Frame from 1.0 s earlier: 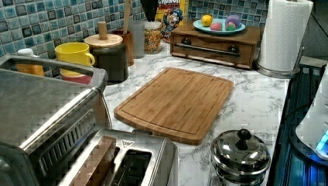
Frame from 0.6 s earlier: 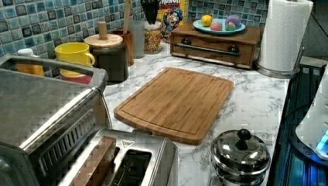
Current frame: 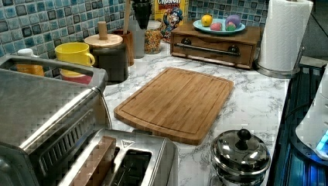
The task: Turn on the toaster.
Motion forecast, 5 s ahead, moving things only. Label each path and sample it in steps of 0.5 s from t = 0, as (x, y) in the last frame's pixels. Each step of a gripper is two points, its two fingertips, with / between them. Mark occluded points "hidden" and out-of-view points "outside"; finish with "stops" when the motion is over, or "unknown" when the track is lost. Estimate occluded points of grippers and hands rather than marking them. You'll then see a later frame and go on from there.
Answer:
brown toast slice: (96, 165) (96, 165) (96, 165) (96, 165) (96, 165) (96, 165) (96, 165) (96, 168) (97, 172) (96, 176) (95, 178)
black robot gripper: (143, 29)/(143, 27) (131, 36)/(131, 34) (128, 47)/(128, 45) (128, 57)/(128, 55) (137, 78)/(137, 75) (136, 100)/(137, 97) (140, 111)/(141, 108) (141, 125)/(143, 122) (143, 142)/(144, 139) (142, 154)/(143, 150) (139, 160)/(140, 157)

